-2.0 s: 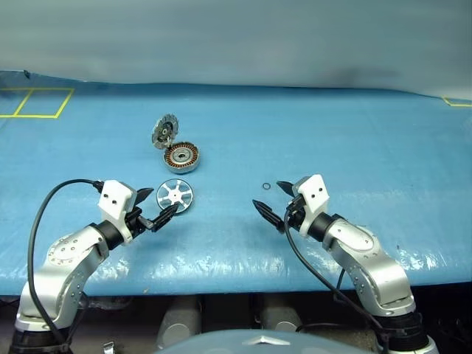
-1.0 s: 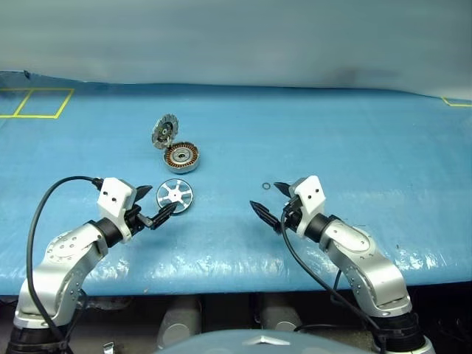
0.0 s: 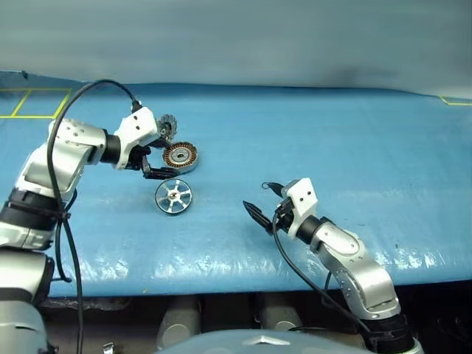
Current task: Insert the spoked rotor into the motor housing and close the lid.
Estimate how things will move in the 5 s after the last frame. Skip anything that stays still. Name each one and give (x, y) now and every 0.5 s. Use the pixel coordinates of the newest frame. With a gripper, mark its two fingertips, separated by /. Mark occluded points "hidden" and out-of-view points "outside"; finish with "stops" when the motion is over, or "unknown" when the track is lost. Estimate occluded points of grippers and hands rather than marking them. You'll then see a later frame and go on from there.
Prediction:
left gripper: (172, 145)/(180, 173) (179, 144)/(181, 171) (186, 145)/(182, 170) (181, 148)/(177, 174) (178, 149)/(175, 176) (180, 150)/(178, 172) (181, 154)/(180, 167) (182, 155)/(181, 168) (182, 157)/(182, 172) stops
right gripper: (243, 201)/(266, 184) (242, 202)/(267, 186) (241, 204)/(267, 189) (240, 206)/(264, 190) (239, 207)/(264, 191) (241, 209)/(265, 193) (241, 209)/(266, 193) (241, 209)/(267, 194) stops

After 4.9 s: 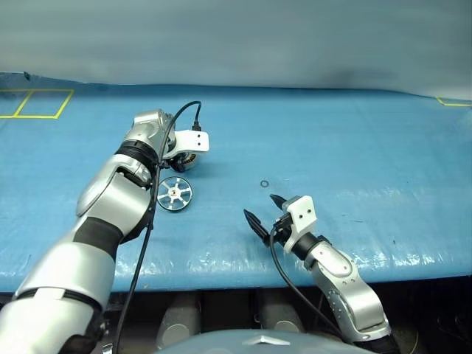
motor housing with lid: (176, 145) (190, 136) (220, 140) (228, 160) (231, 190) (230, 193) (229, 195) (229, 201) stops
left gripper: (183, 158)/(183, 173) (195, 151)/(192, 166) (221, 161)/(217, 176) (227, 182)/(218, 197) (227, 210)/(217, 224) (225, 212)/(215, 225) (225, 212)/(214, 226) (235, 205)/(204, 232) (242, 199)/(210, 232) (242, 198)/(226, 237) (206, 200)/(221, 233)
right gripper: (243, 209)/(270, 195) (243, 205)/(269, 191) (246, 204)/(271, 191) (247, 206)/(274, 193) (255, 210)/(281, 198) (259, 228)/(284, 210) (256, 232)/(280, 214) (256, 231)/(280, 213) (255, 230)/(280, 212) (258, 228)/(282, 210) (261, 201)/(287, 189)

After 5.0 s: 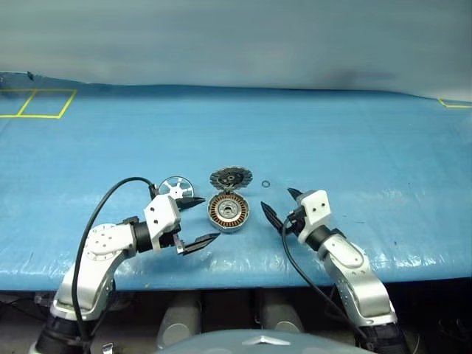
small dark ring washer: (265, 184) (265, 184) (265, 184) (259, 191) (246, 201) (232, 209) (225, 212) stops
left gripper: (206, 200)/(221, 233) (190, 201)/(213, 227) (191, 203)/(215, 229) (190, 204)/(215, 230) (189, 206)/(214, 232) stops
right gripper: (261, 201)/(287, 189) (251, 185)/(270, 181) (262, 186)/(268, 183) (258, 192)/(261, 189) (245, 202)/(248, 199) (230, 210)/(233, 206) (223, 213)/(226, 210) (222, 215)/(227, 209) (220, 216)/(229, 205) (225, 209)/(230, 204) (227, 209)/(229, 207)

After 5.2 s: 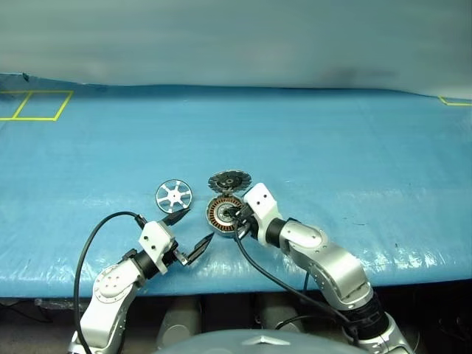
left gripper: (190, 209)/(215, 232) (190, 209)/(214, 232) (190, 209)/(214, 233) (191, 209)/(215, 233) (192, 209)/(216, 233) (172, 189)/(187, 218) (171, 172)/(170, 205) (176, 176)/(160, 206) (181, 183)/(162, 212) (175, 178)/(165, 211) (166, 176)/(164, 210)
right gripper: (226, 211)/(228, 209) (224, 210)/(226, 208) (223, 209)/(225, 207) (222, 210)/(224, 207) (226, 212)/(228, 210) (233, 214)/(234, 212) (231, 219)/(232, 217) (229, 222)/(231, 220) (229, 223)/(231, 221) (228, 222)/(230, 220) (225, 221)/(226, 218)

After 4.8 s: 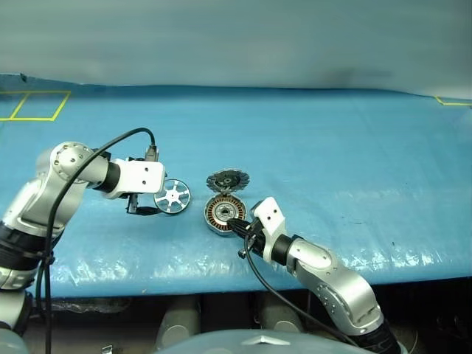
spoked rotor: (174, 196) (174, 196) (174, 196) (174, 196) (174, 196) (171, 197) (167, 193) (162, 192) (157, 191) (188, 202) (220, 204)
left gripper: (167, 175)/(162, 211) (166, 177)/(167, 209) (170, 181)/(171, 208) (173, 190)/(174, 206) (173, 193)/(173, 204) (173, 198)/(173, 208) (172, 196)/(173, 205) (167, 193)/(167, 202) (160, 190)/(161, 200) (187, 203)/(186, 212) (218, 206)/(215, 216)
right gripper: (226, 222)/(228, 220) (223, 218)/(224, 216) (236, 218)/(237, 216) (239, 218)/(241, 216) (240, 218)/(242, 216) (239, 218)/(241, 215) (239, 218)/(240, 215) (238, 218)/(239, 216) (237, 219)/(238, 217) (247, 223)/(249, 221) (257, 227)/(258, 225)

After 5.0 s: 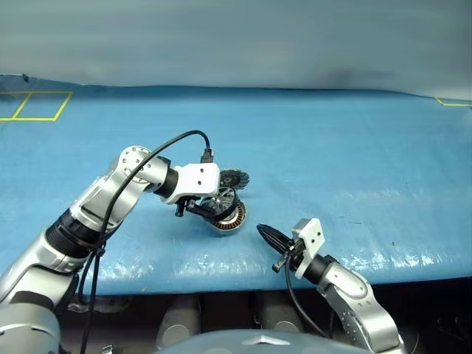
motor housing with lid: (229, 202) (229, 202) (226, 202) (224, 202) (225, 206) (224, 208) stops
spoked rotor: (220, 204) (225, 205) (222, 206) (221, 208) (221, 215) (221, 218) stops
left gripper: (218, 206)/(215, 216) (222, 206)/(220, 215) (220, 208)/(217, 217) (220, 210)/(216, 219) (219, 219)/(214, 227) (235, 212)/(225, 242) (217, 221)/(211, 240) (191, 229)/(192, 232) (198, 228)/(198, 231) (205, 228)/(205, 231) (211, 231)/(212, 234)
right gripper: (257, 227)/(258, 225) (257, 227)/(258, 225) (257, 228)/(258, 226) (256, 228)/(258, 226) (257, 228)/(259, 226) (257, 225)/(259, 223) (241, 220)/(243, 218) (219, 212)/(221, 209) (240, 211)/(242, 208) (261, 210)/(263, 207) (277, 190)/(280, 187)

